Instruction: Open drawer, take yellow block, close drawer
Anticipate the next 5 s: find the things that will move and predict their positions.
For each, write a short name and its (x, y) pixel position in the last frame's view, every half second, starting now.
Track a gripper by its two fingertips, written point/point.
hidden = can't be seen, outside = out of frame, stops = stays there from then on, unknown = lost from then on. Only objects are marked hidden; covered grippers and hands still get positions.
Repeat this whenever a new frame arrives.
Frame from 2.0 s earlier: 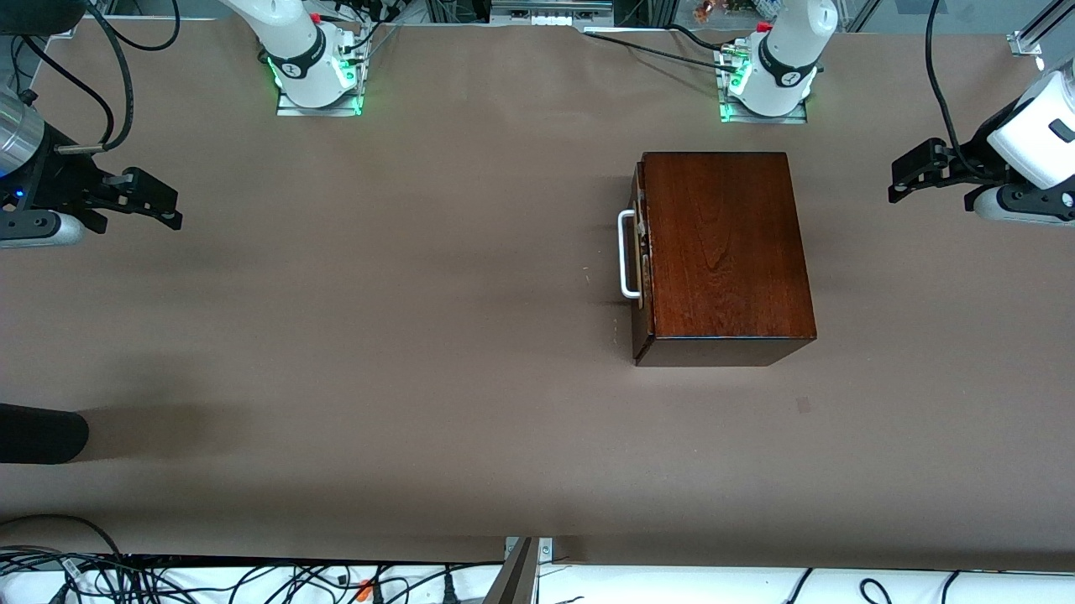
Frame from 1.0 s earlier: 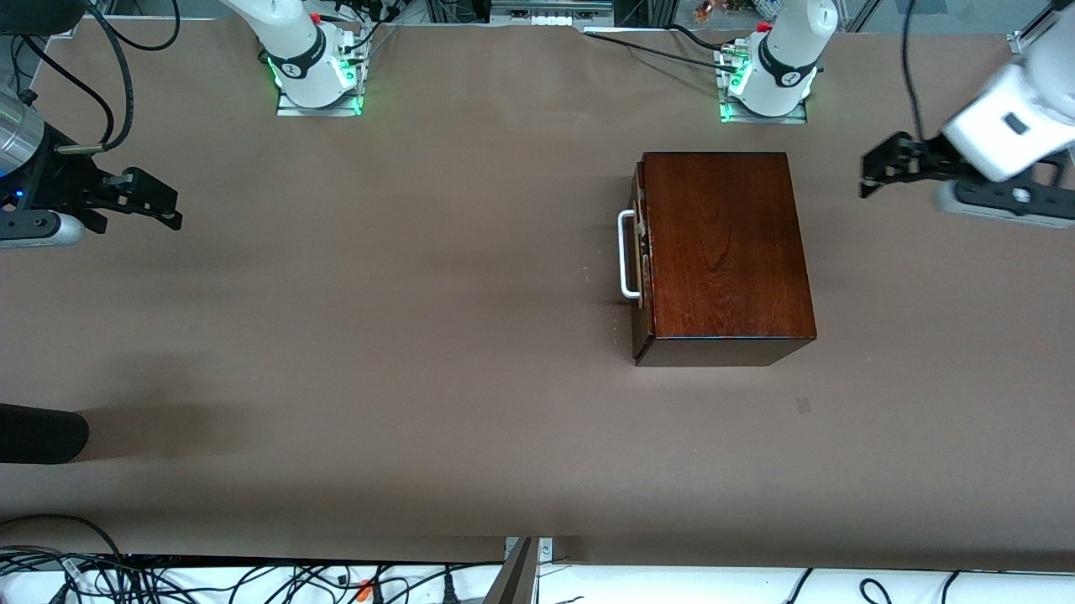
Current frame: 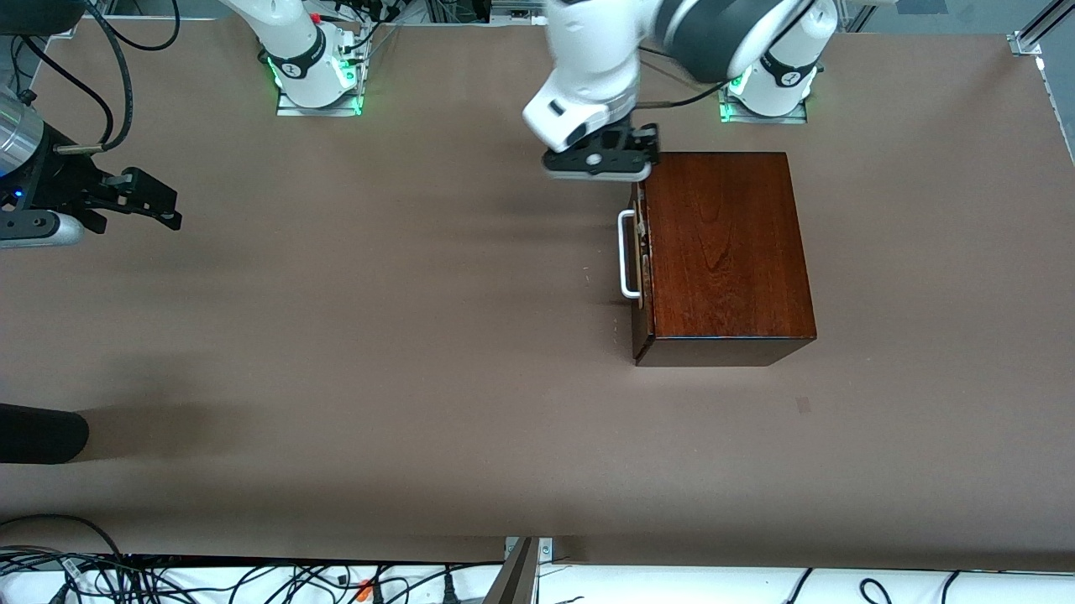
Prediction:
wooden drawer with white handle: (702, 255) (702, 255) (702, 255) (702, 255) (702, 255) (702, 255) (701, 255) (692, 255) (675, 255) (665, 255) (659, 255)
robot's left gripper: (578, 170)/(637, 172) (570, 218)/(622, 218) (577, 243)/(624, 243) (586, 254)/(631, 255) (586, 259)/(631, 261) (583, 261)/(628, 262) (578, 259)/(623, 259) (571, 259)/(616, 259) (548, 252)/(593, 252) (544, 252)/(589, 251) (531, 251)/(576, 250)

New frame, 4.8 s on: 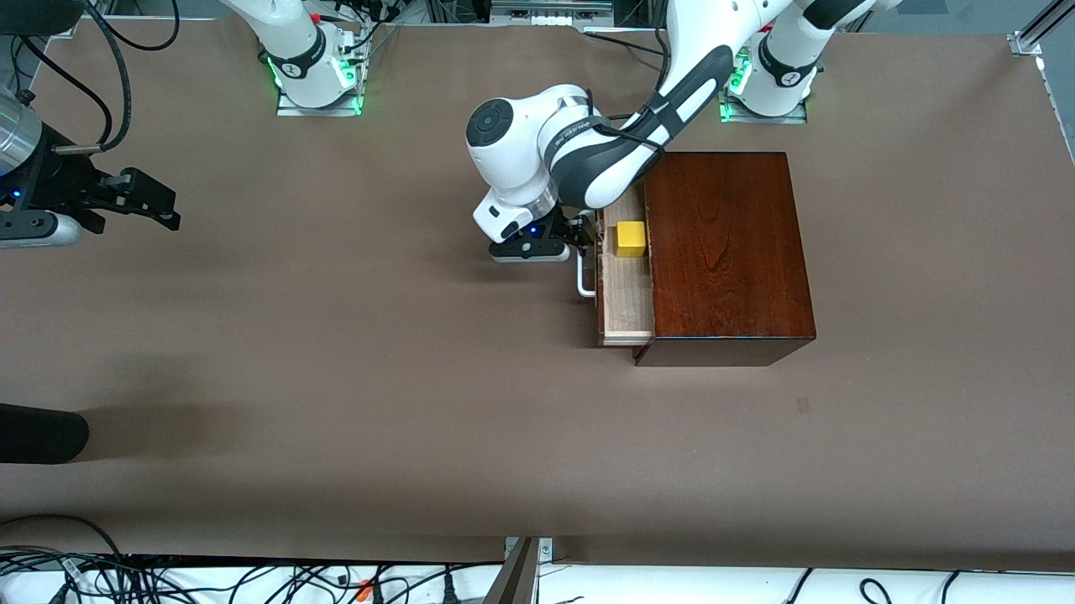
robot's left gripper: (536, 252)/(581, 251) (516, 242)/(562, 242) (512, 241)/(558, 240) (512, 230)/(565, 230) (640, 201)/(707, 207) (782, 195)/(851, 208) (830, 204)/(899, 214) (871, 190)/(941, 198) stops
robot's right gripper: (104, 226)/(174, 224) (104, 226)/(174, 224) (104, 226)/(174, 224) (104, 226)/(173, 224) (103, 226)/(173, 224) (114, 227)/(184, 223) (164, 219)/(233, 209) (277, 190)/(340, 164) (417, 183)/(467, 143) (512, 182)/(540, 134) (576, 189)/(587, 140)

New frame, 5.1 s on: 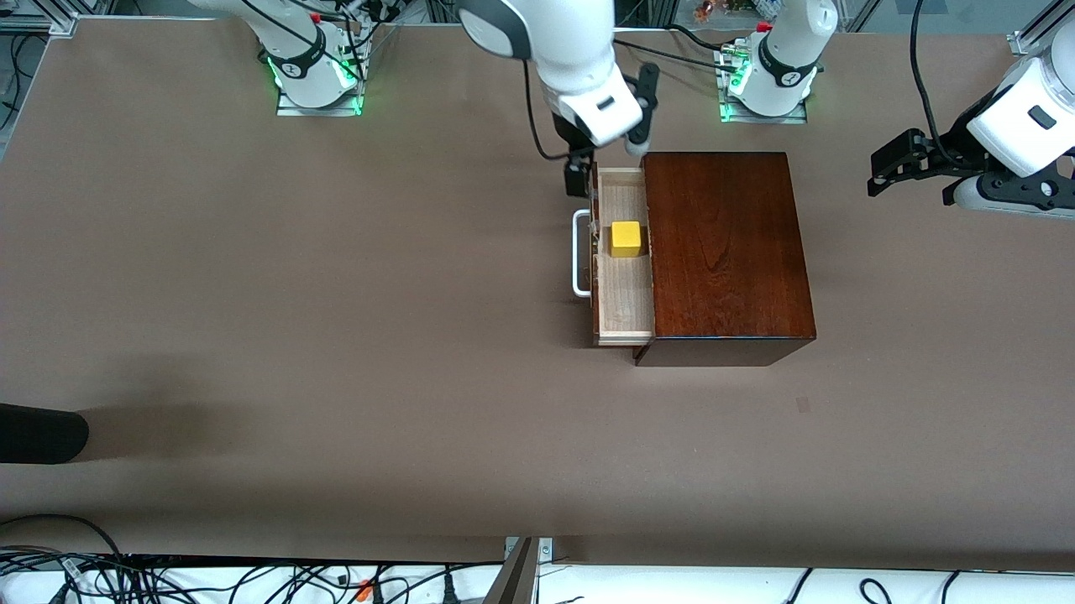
yellow block: (625, 238) (625, 238) (625, 238) (625, 238) (625, 238) (625, 238) (625, 237) (622, 222) (619, 208) (607, 195) (517, 212)
robot's right gripper: (583, 197)/(593, 149) (608, 240)/(611, 195) (621, 246)/(622, 202) (624, 244)/(624, 201) (624, 249)/(624, 206) (624, 253)/(623, 211) (623, 255)/(622, 219) (618, 249)/(617, 225) (617, 232)/(616, 207) (604, 208)/(606, 179) (502, 232)/(515, 199)

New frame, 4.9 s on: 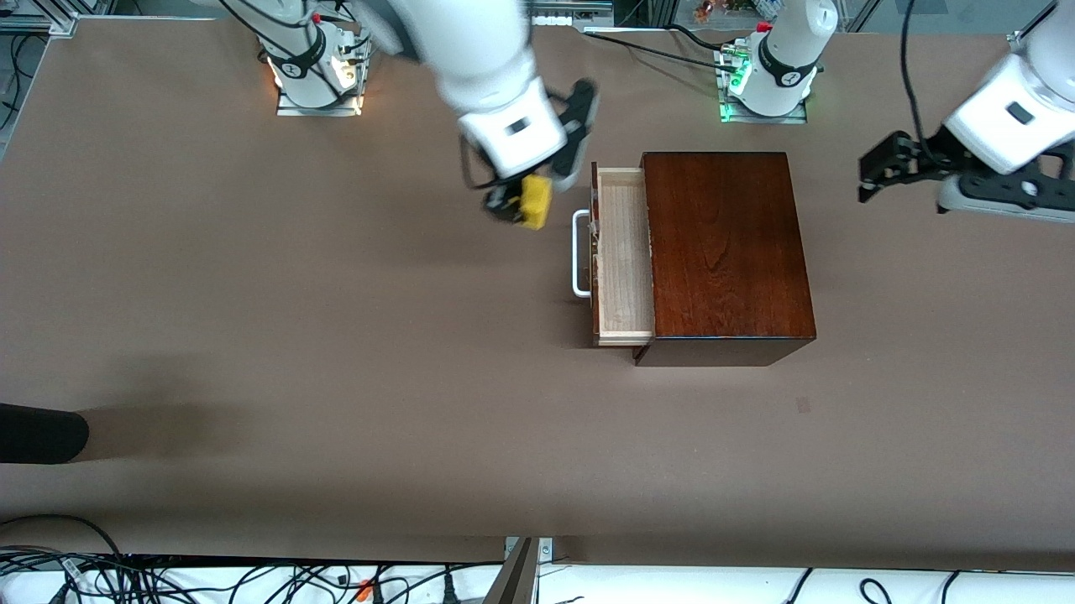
yellow block: (532, 201) (403, 289) (356, 289) (309, 290) (275, 290) (293, 287) (302, 285) stops
wooden drawer with white handle: (655, 255) (655, 255) (655, 255) (655, 255) (655, 255) (655, 255) (655, 255) (656, 255) (671, 255) (694, 255) (699, 255)
robot's left gripper: (862, 195)/(935, 205) (726, 162)/(792, 189) (606, 114)/(658, 151) (503, 140)/(531, 185) (511, 186)/(513, 233) (560, 225)/(557, 272) (573, 223)/(570, 269) (587, 223)/(584, 269) (601, 229)/(600, 276) (624, 238)/(628, 286) (638, 244)/(644, 292)
robot's right gripper: (518, 221)/(529, 189) (375, 302)/(399, 271) (265, 331)/(296, 305) (234, 311)/(265, 294) (257, 291)/(285, 282) (278, 285)/(304, 280) (289, 285)/(314, 283) (290, 286)/(315, 284) (273, 292)/(317, 288) (248, 287)/(297, 282) (270, 296)/(314, 293)

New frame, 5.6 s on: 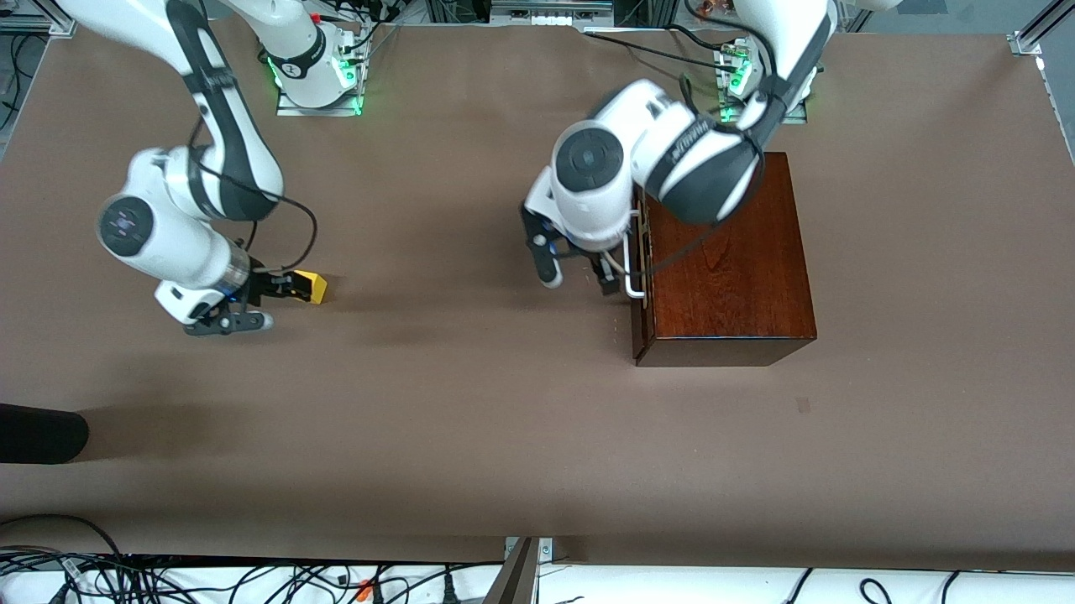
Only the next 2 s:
robot's left gripper: (591, 234)/(607, 282) (577, 201)/(624, 240) (758, 215)/(832, 235) (849, 203)/(918, 209) (856, 190)/(923, 194)
robot's right gripper: (258, 301)/(304, 297) (213, 265)/(267, 258) (135, 208)/(201, 198) (94, 183)/(165, 174) (77, 179)/(153, 170)

